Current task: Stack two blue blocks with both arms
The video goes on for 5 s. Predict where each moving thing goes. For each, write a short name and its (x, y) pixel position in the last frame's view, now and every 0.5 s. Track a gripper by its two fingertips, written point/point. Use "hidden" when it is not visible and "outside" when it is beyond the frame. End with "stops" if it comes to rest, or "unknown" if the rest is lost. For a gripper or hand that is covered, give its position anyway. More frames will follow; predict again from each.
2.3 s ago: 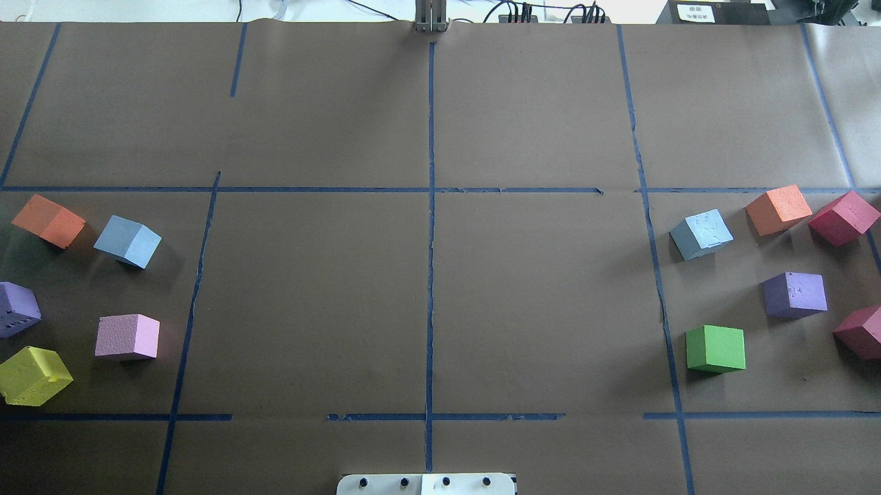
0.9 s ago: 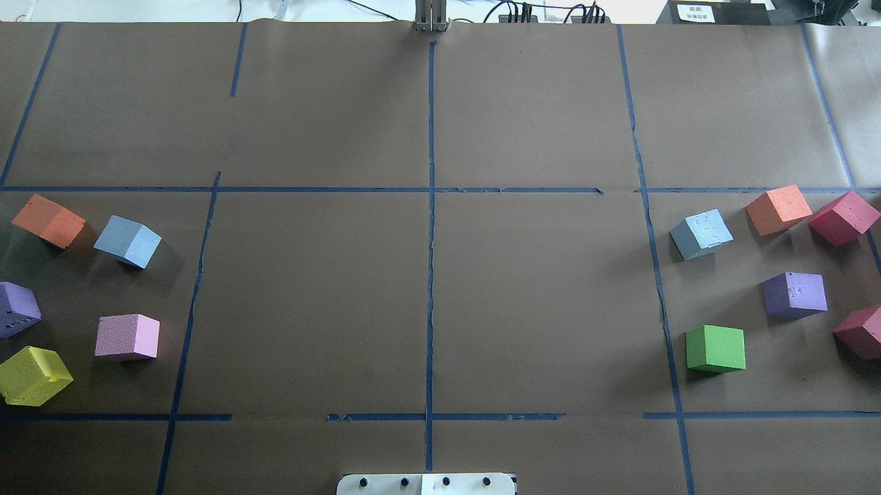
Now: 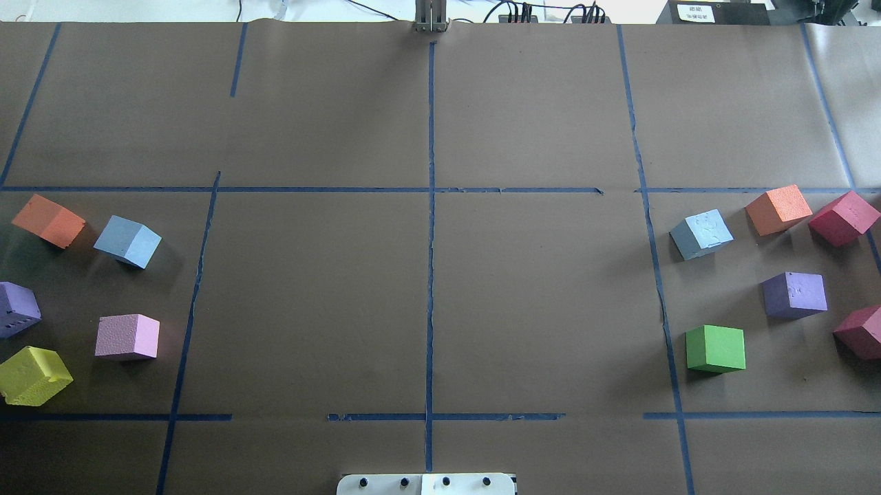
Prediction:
light blue block: (701, 234) (701, 234) (701, 234) (701, 234) (701, 234) (701, 234) (700, 234) (700, 232) (698, 215) (605, 210) (502, 225)
robot's right gripper: outside outside (839, 166)/outside (722, 212)/(772, 201) (684, 233)/(730, 219) (684, 240)/(729, 225) (675, 236)/(718, 222) (676, 233)/(707, 223) (675, 209)/(706, 201) (579, 203)/(613, 199) (461, 217)/(494, 218)

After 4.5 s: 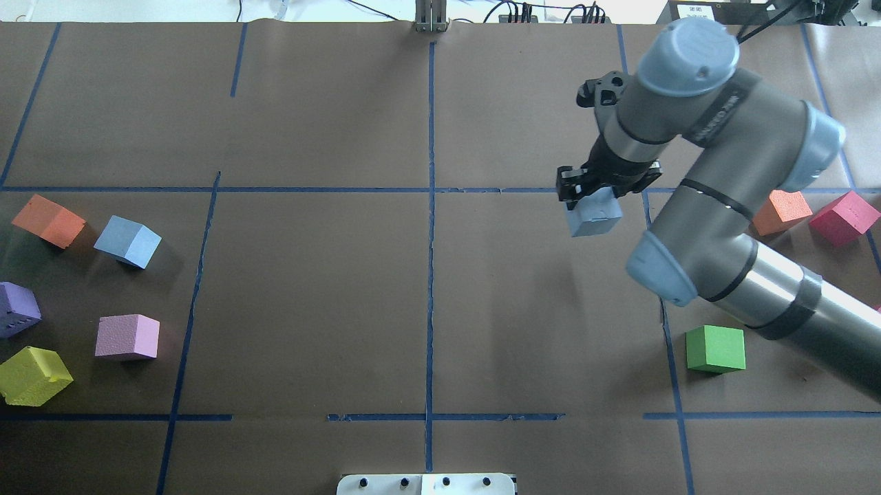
light blue block: (593, 212) (493, 226) (434, 237) (425, 245) stops
robot's left gripper: outside outside outside outside outside outside outside outside outside outside/(9, 188) (55, 205)/(103, 216)
robot's right gripper: (567, 205)/(601, 201) (455, 218)/(488, 220) (418, 227)/(450, 229) (410, 238)/(441, 240) (411, 240)/(443, 241) (400, 237)/(449, 239) (394, 222)/(447, 225) (411, 201)/(474, 205) (529, 149)/(598, 144) (684, 124)/(748, 106) (791, 121)/(853, 105)

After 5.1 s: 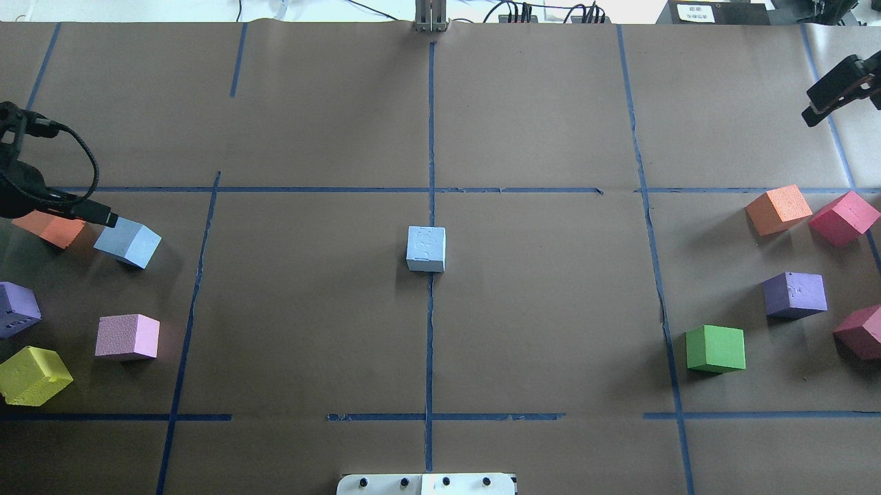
light blue block: (127, 241) (127, 241) (127, 241) (135, 245) (123, 234) (169, 210) (237, 184) (308, 201) (380, 219) (420, 231) (423, 236)
robot's left gripper: (68, 210)/(115, 221) (102, 219)/(148, 231) (114, 231)/(159, 244) (130, 237)/(168, 248) (119, 231)/(145, 236) (149, 196)/(181, 200) (235, 181)/(270, 183) (342, 204)/(376, 205) (396, 221)/(428, 222) (410, 227)/(441, 228) (412, 230)/(443, 232)
robot's right gripper: (809, 121)/(871, 105) (834, 120)/outside (852, 133)/outside (867, 142)/outside (879, 143)/outside outside outside outside stops

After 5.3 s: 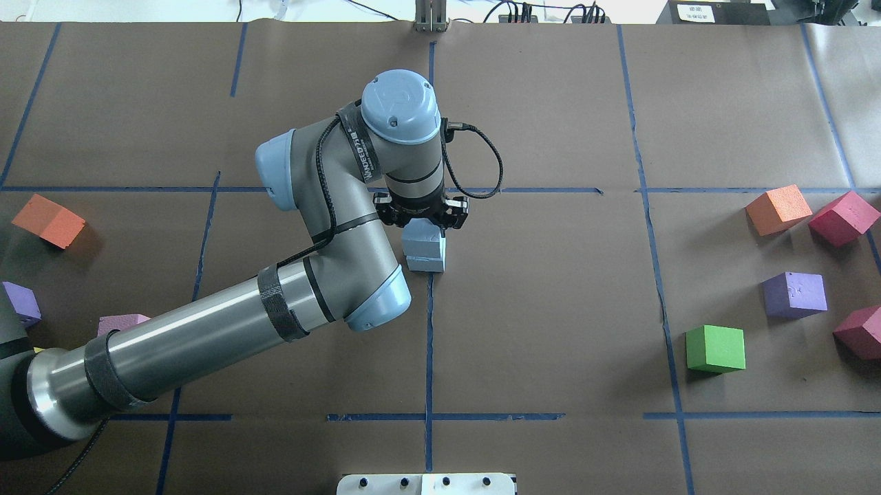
robot's left gripper: (411, 231)/(442, 233) (409, 232)/(440, 234) (402, 228)/(442, 230) (397, 223)/(450, 226) (383, 217)/(442, 220) (268, 190)/(330, 197) (58, 151)/(122, 166) outside outside outside outside

